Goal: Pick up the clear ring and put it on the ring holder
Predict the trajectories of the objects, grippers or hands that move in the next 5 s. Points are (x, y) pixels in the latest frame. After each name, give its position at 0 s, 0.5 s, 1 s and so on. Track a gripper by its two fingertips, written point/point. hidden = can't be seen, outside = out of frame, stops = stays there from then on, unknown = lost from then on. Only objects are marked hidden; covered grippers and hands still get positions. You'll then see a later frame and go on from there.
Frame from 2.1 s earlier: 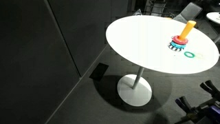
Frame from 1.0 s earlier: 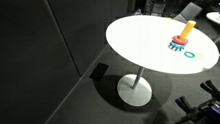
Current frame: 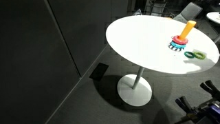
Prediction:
gripper: outside outside outside outside outside/(217, 18) (212, 26)/(199, 28) (195, 38)/(183, 40) (185, 47)/(174, 50) (182, 52)/(170, 54) (181, 54)/(169, 56) (180, 54)/(169, 56)

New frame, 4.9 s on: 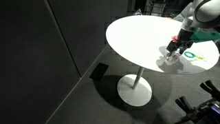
clear ring: (172, 58) (172, 58) (172, 58) (172, 58) (172, 56) (175, 49) (182, 37) (188, 26) (194, 18) stops
gripper: (180, 54)/(169, 56) (179, 55)/(168, 57) (179, 56)/(167, 58) (178, 57)/(166, 58) (177, 56)/(166, 58) (180, 48)/(168, 49) (187, 38)/(174, 39) (195, 26)/(181, 26) (201, 17)/(187, 17) (204, 16)/(190, 15) (204, 18)/(189, 18)

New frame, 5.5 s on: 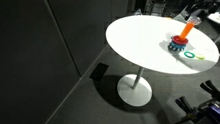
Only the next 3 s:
clear ring: (194, 20) (187, 30) (183, 37) stops
gripper: (201, 21)/(186, 21) (199, 25)/(185, 24) (200, 26)/(185, 26) (201, 26)/(186, 26) (210, 26)/(195, 26) outside/(217, 21) outside

